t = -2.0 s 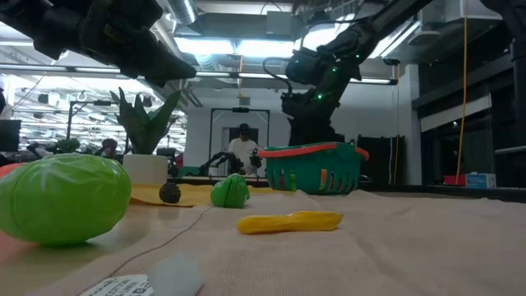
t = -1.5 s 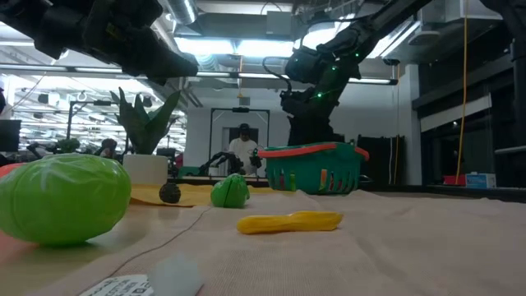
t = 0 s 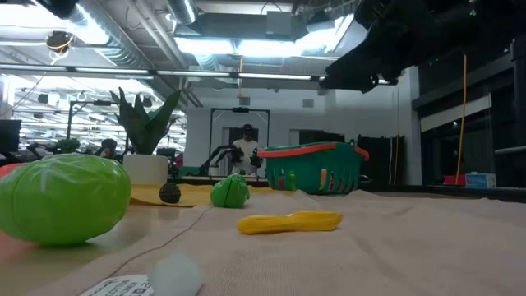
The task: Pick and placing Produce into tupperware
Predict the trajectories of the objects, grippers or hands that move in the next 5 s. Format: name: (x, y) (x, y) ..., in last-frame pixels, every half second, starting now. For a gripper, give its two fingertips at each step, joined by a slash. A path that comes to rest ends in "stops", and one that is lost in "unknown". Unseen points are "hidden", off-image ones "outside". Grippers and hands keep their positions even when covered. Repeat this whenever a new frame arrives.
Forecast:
robot's left gripper: outside (14, 47)/(14, 47) outside (48, 87)/(35, 81) (63, 90)/(16, 78) (68, 91)/(25, 75) (65, 131)/(39, 139) (45, 171)/(18, 191) (59, 185)/(45, 206) (48, 191)/(30, 212) (49, 200)/(32, 225)

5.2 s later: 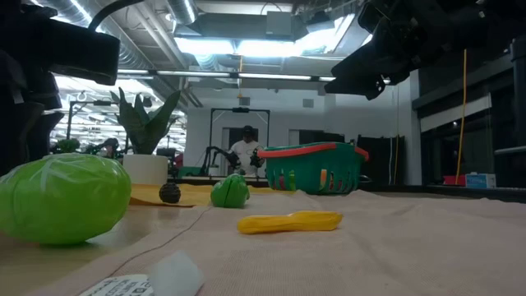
red-orange toy fruit: hidden hidden hidden hidden (148, 60) (184, 59) (218, 66) (244, 79) (264, 91) (270, 86) (277, 81)
robot's left gripper: (50, 201)/(34, 225) (46, 205)/(36, 223) (57, 189)/(48, 204) (131, 76)/(132, 69) (163, 81)/(160, 63) (209, 69)/(197, 45) (237, 80)/(228, 62) (255, 96)/(247, 83) (275, 105)/(267, 93) (292, 94)/(284, 80) (291, 93)/(283, 78)
robot's right gripper: (333, 72)/(325, 89) (333, 72)/(325, 89) (333, 72)/(325, 89) (333, 75)/(326, 91) (335, 79)/(327, 94) (335, 79)/(326, 92) (334, 77)/(322, 83) (327, 65)/(314, 61) (324, 58)/(310, 49) (318, 78)/(299, 55) (301, 72)/(288, 45)

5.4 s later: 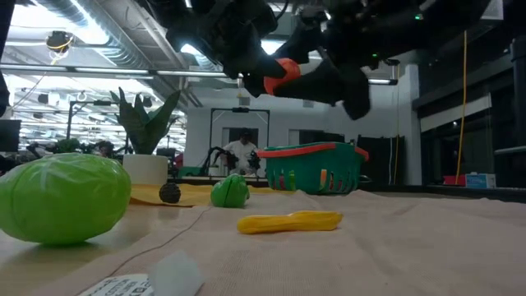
red-orange toy fruit: (282, 77) (281, 79) (280, 80) (279, 81) (282, 75) (297, 54) (328, 56) (354, 63) (353, 72) (353, 83) (344, 94)
robot's left gripper: (292, 92)/(284, 77) (289, 94)/(281, 79) (289, 94)/(280, 77) (288, 101)/(283, 84) (268, 71)/(257, 52) (235, 59)/(222, 42) (223, 58)/(209, 44) (217, 67)/(205, 56) (217, 72)/(209, 64) (216, 77)/(213, 71) (216, 77)/(213, 71)
robot's right gripper: (274, 92)/(263, 64) (270, 92)/(261, 68) (270, 91)/(263, 74) (270, 91)/(264, 75) (269, 85)/(267, 74) (281, 51)/(283, 50) (316, 54)/(317, 59) (342, 56)/(339, 63) (340, 66)/(341, 72) (339, 79)/(344, 84) (343, 89)/(350, 93)

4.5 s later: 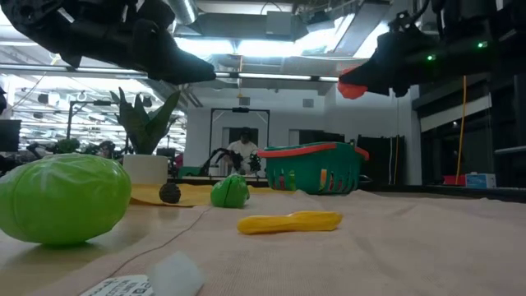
red-orange toy fruit: (353, 83) (344, 94) (335, 106) (331, 110) (328, 111) (326, 111) (327, 135) (327, 158) (327, 173) (328, 174) (331, 178)
robot's right gripper: (339, 79)/(344, 84) (343, 89)/(350, 93) (328, 101)/(336, 104) (311, 115)/(320, 117) (310, 111)/(318, 115) (315, 113)/(322, 117) (308, 132)/(315, 136) (304, 153)/(312, 154) (302, 164)/(309, 165) (299, 163)/(311, 164) (308, 147)/(321, 150)

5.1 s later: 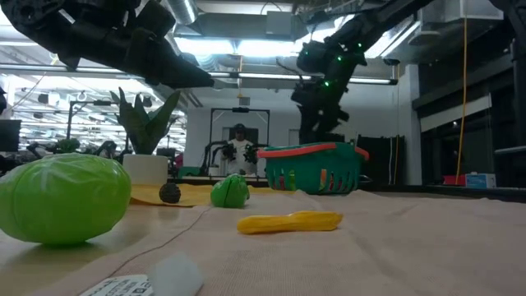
robot's left gripper: (214, 84)/(211, 80) (212, 89)/(208, 85) (212, 89)/(208, 86) (210, 89)/(200, 87) (196, 87)/(175, 79) (191, 87)/(167, 76) (188, 131)/(169, 125) (181, 170)/(152, 165) (185, 182)/(156, 182) (185, 183)/(158, 184) (187, 184)/(160, 185)
robot's right gripper: (302, 140)/(315, 143) (296, 135)/(309, 139) (264, 121)/(274, 124) (269, 105)/(276, 110) (308, 83)/(305, 93) (307, 79)/(306, 93) stops

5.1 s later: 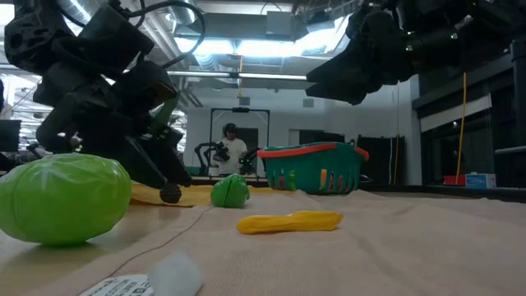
dark toy berry: (169, 193) (169, 193) (169, 193) (171, 193) (171, 193) (171, 193) (171, 193) (172, 193) (176, 181) (187, 136) (197, 90)
robot's left gripper: (191, 186)/(164, 188) (190, 191)/(164, 192) (184, 194)/(161, 195) (186, 200)/(164, 202) (186, 200)/(166, 201) (182, 202)/(166, 203) (182, 201)/(171, 202) (183, 199)/(174, 200) (187, 190)/(178, 189) (199, 143)/(194, 139) (211, 92)/(208, 86)

